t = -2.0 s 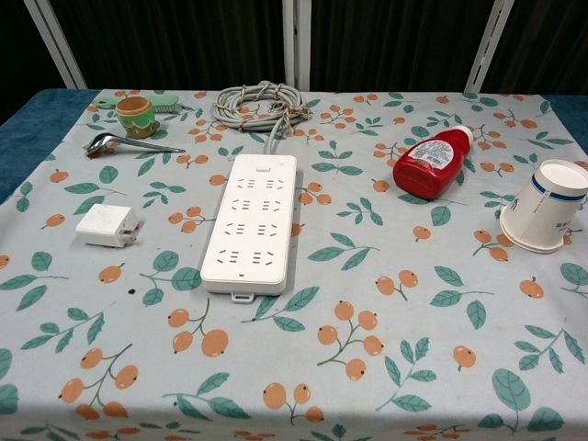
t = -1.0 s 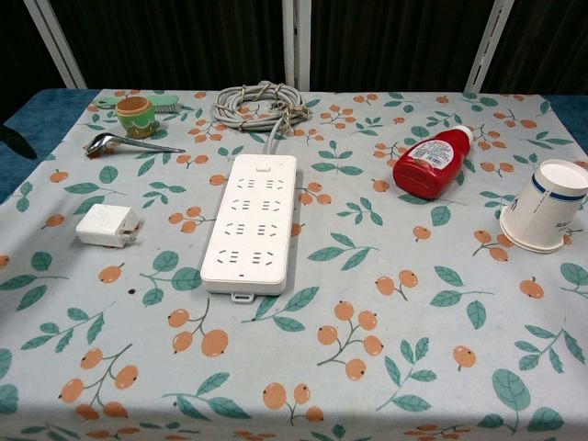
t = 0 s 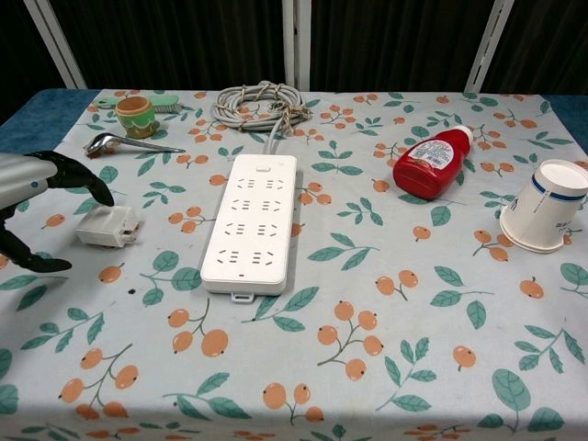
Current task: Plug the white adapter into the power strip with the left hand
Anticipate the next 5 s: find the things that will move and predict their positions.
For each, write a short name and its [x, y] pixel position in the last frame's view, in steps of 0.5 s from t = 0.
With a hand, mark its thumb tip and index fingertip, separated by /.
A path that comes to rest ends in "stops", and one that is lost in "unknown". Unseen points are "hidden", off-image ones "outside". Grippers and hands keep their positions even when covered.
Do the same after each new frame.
white adapter: [107, 226] [108, 216] [110, 219] [111, 219] [108, 213] [106, 209] [106, 208] [106, 208] [102, 201] [92, 194] [115, 198]
left robot hand: [71, 266]/[112, 204] [77, 265]/[119, 198] [86, 255]/[125, 188] [119, 232]/[150, 164] [109, 229]/[131, 178] [103, 224]/[121, 182] [102, 220]/[117, 183] [105, 222]/[119, 188] [108, 215]/[112, 182] [91, 209]/[102, 180] [111, 212]/[129, 185]

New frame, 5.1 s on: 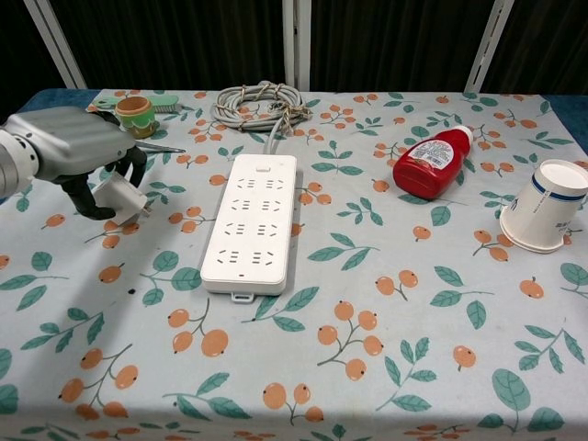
white adapter: [119, 198] [123, 200] [123, 200] [123, 200] [122, 200] [160, 169] [217, 157] [251, 155] [255, 159] [251, 162] [252, 164]
left robot hand: [115, 213]/[134, 186] [117, 220]/[148, 181] [115, 215]/[133, 179] [120, 218]/[133, 182] [126, 213]/[133, 182] [164, 183]/[174, 152] [221, 171]/[231, 139] [256, 168]/[263, 135] [261, 171]/[267, 138] [256, 174]/[264, 141] [255, 176]/[266, 142]

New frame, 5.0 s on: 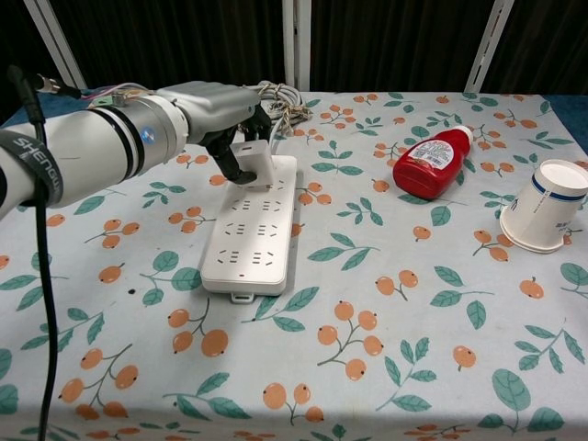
left robot hand: [255, 176]/[266, 142] [259, 179]/[273, 146] [263, 180]/[278, 148] [264, 182]/[280, 152] [261, 188]/[278, 154] [256, 195]/[276, 155] [258, 190]/[285, 141] [278, 149]/[300, 101] [308, 90]/[305, 79] [316, 66]/[304, 85] [316, 73]/[305, 92]

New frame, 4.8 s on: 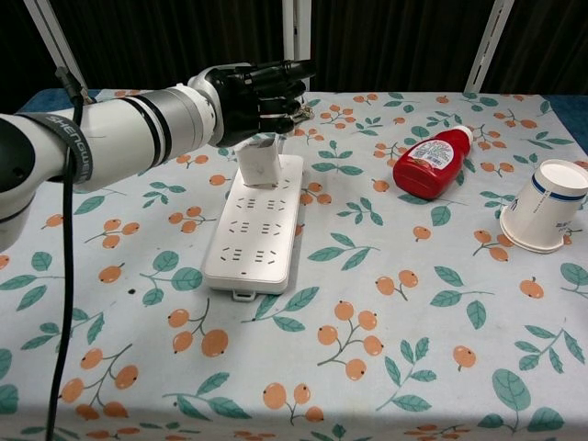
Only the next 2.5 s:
left robot hand: [314, 67]/[303, 88] [319, 81]/[308, 98] [327, 87]/[317, 105] [331, 91]/[321, 108] [333, 80]/[322, 96] [257, 11]/[251, 37]

